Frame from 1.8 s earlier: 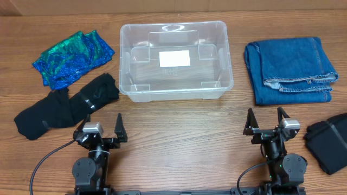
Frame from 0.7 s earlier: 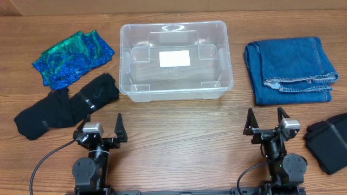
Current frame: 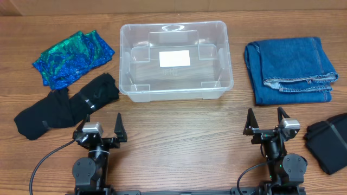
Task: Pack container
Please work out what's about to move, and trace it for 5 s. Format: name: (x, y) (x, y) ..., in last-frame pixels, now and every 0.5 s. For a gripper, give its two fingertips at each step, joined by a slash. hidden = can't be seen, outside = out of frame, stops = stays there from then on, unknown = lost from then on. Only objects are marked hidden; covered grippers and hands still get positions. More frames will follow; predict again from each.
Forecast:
blue-green sequin cloth: (73, 59) (73, 59) (73, 59) (73, 59) (73, 59) (76, 36) (110, 23) (160, 30) (161, 45) (162, 56) (166, 66)
left gripper: (88, 114)/(119, 113) (86, 74)/(104, 84) (85, 34)/(88, 55) (97, 49)/(94, 64) (89, 54)/(87, 61) (89, 23)/(89, 29) (125, 6)/(127, 12) (177, 20)/(178, 26) (177, 38)/(177, 45) (183, 45)/(182, 51) (182, 42)/(172, 57)

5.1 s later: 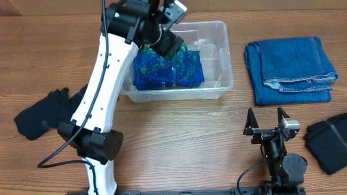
narrow rolled black garment: (94, 97) (94, 97) (94, 97) (100, 92) (129, 66) (158, 39) (183, 33) (203, 57) (207, 62) stops
left gripper: (182, 41)/(169, 58) (153, 56)/(144, 71) (124, 72)/(119, 84) (106, 79)/(104, 88) (133, 50)/(132, 59) (160, 22)/(160, 30) (186, 6)/(189, 16) (210, 10)/(220, 25) (194, 4)/(187, 21) (85, 17)/(91, 46) (77, 66)/(80, 84)

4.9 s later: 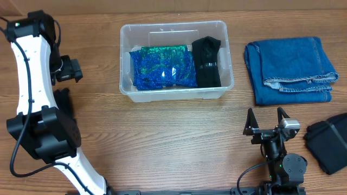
small folded black garment: (46, 114) (46, 114) (46, 114) (57, 92) (105, 42) (162, 25) (186, 41) (206, 58) (204, 64) stops
left gripper: (76, 61)/(79, 80) (82, 87)/(82, 101) (71, 99)/(68, 108) (65, 82)/(63, 90) (101, 33)/(99, 42) (161, 19)/(158, 29) (191, 38)/(187, 47) (217, 56)/(214, 65) (215, 54)/(210, 63) (212, 44)/(203, 54) (168, 29)/(163, 48)

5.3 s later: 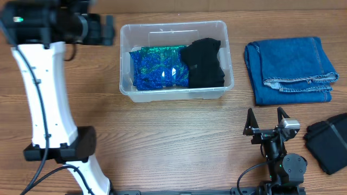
large folded black garment: (333, 142) (333, 142) (333, 142) (333, 142) (333, 142) (333, 142) (331, 140) (324, 122) (300, 60) (198, 52) (160, 58)
left gripper: (112, 16)/(112, 44) (68, 19)/(74, 45) stops
right gripper: (250, 108)/(280, 107) (256, 108)/(282, 112) (285, 98)/(307, 92) outside outside outside outside (343, 134)/(344, 126) (314, 73)/(315, 64) (206, 60)/(207, 53) (161, 61)/(162, 51)

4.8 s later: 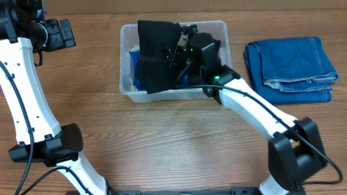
large folded black garment: (160, 56) (160, 63) stops
folded blue jeans: (290, 70) (290, 70) (290, 70) (290, 70) (290, 70) (290, 70) (290, 70) (290, 70) (290, 72) (286, 51) (274, 37)
right gripper: (163, 58)/(164, 51) (158, 67)/(159, 52) (183, 68)/(184, 48) (209, 55)/(215, 36) (234, 43)/(246, 25) (275, 79)/(274, 50) (289, 109)/(280, 74) (285, 99)/(281, 83) (294, 80)/(293, 70) (264, 62)/(266, 54) (249, 48)/(252, 40)

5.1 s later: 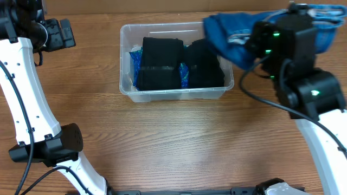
folded blue jeans: (271, 35) (215, 34) (186, 34) (179, 49) (178, 57) stops
right gripper: (247, 45)/(250, 37) (189, 47)/(192, 39) (157, 44)/(160, 37) (144, 52)/(150, 44) (145, 79)/(154, 72) (145, 73)/(152, 61) (145, 67)/(149, 50) (146, 64)/(147, 44) (157, 71)/(156, 51) (203, 70)/(206, 45) (233, 84)/(252, 70)

